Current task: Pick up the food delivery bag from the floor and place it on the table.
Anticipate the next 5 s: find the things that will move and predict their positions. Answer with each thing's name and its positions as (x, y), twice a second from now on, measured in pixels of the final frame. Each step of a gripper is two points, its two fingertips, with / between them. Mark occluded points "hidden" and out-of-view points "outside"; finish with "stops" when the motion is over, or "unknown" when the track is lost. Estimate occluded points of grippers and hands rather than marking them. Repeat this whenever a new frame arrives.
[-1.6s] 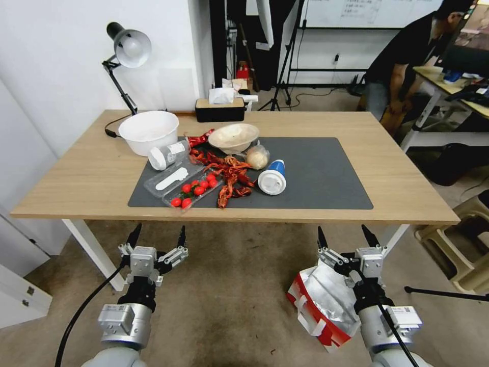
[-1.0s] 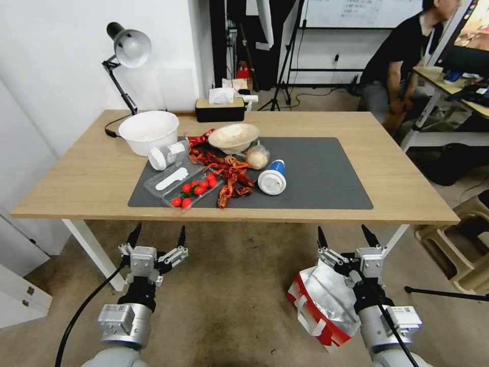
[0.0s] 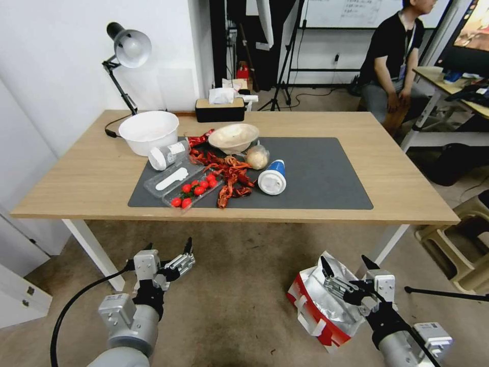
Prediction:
red and white delivery bag: (327, 303) (327, 303) (327, 303) (328, 302) (329, 300) (330, 298) (332, 296) (334, 294) (336, 292) (339, 289) (342, 287)

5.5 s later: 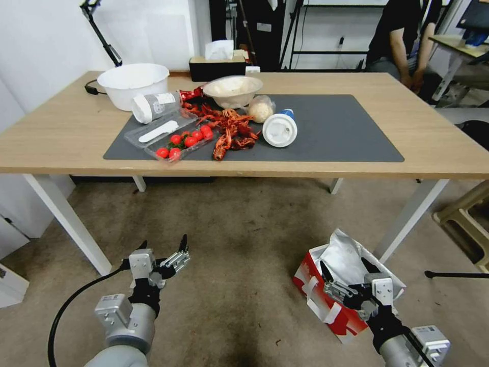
red and white delivery bag: (344, 286) (346, 284) (349, 282) (351, 279) (354, 277) (356, 275) (358, 273) (360, 270) (363, 267) stops

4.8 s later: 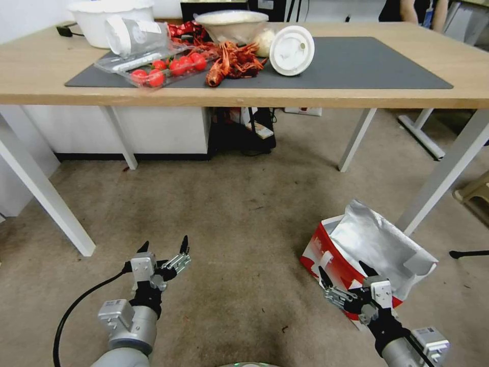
red and white delivery bag: (364, 265) (364, 265) (364, 265) (364, 265) (364, 265) (363, 265) (362, 267) (360, 264) (364, 280) (347, 299) (334, 305)
robot's left gripper: (151, 241)/(188, 236) (152, 241)/(189, 236) (148, 242)/(186, 237) (143, 241)/(181, 236) (143, 245)/(181, 239) (141, 244)/(180, 238) (138, 246)/(176, 240) (138, 246)/(176, 239) (135, 245)/(173, 237) (131, 240)/(171, 234) (133, 239)/(173, 233)
robot's right gripper: (359, 262)/(321, 268) (361, 245)/(328, 257) (378, 207)/(351, 221) (371, 199)/(348, 215) (371, 204)/(349, 220) (360, 206)/(342, 219) (354, 209)/(347, 214) (351, 212)/(350, 212) (341, 217)/(340, 217) (325, 234)/(325, 234) (325, 233)/(325, 233)

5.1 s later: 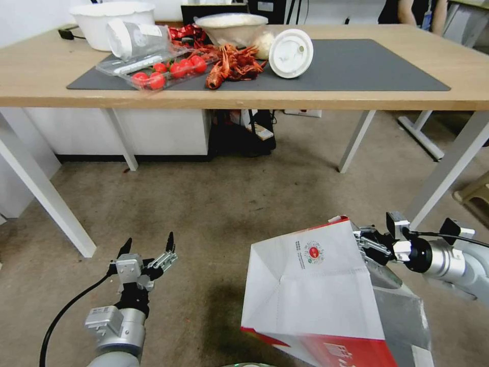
red and white delivery bag: (332, 305) (335, 309) (336, 314) (337, 312) (337, 311) (336, 311) (335, 310) (335, 312) stops
robot's right gripper: (327, 233)/(327, 233) (328, 239)/(328, 239) (328, 246)/(328, 246) (329, 243)/(329, 243) (328, 244)/(328, 244) (327, 243)/(327, 243) (327, 243)/(327, 243) (327, 245)/(327, 245) stops

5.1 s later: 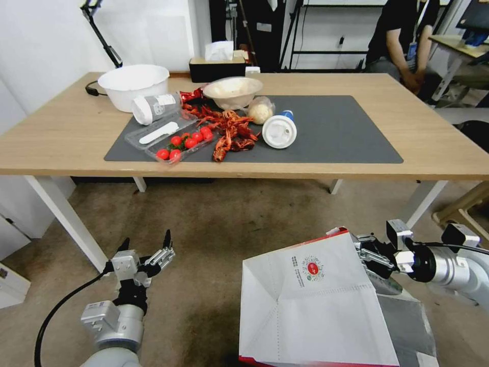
red and white delivery bag: (331, 313) (332, 313) (333, 313) (334, 313) (334, 313) (334, 312) (335, 312) (335, 312) (334, 313) (333, 313) (332, 296)

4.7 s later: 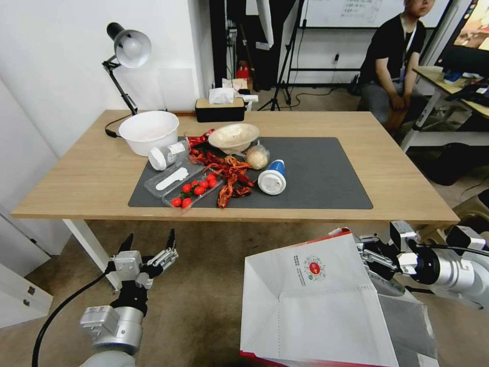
red and white delivery bag: (332, 312) (332, 286) (346, 224) (360, 162) (373, 142) (374, 145) (371, 146) (370, 134) (353, 133) stops
robot's right gripper: (326, 246)/(326, 246) (334, 220)/(334, 220) (380, 119)/(381, 119) (423, 52)/(423, 52) (438, 74)/(438, 74) (436, 89)/(436, 89) (438, 93)/(438, 93) (443, 88)/(436, 80) (443, 99)/(424, 80) (435, 105)/(404, 93) (408, 132)/(369, 134)

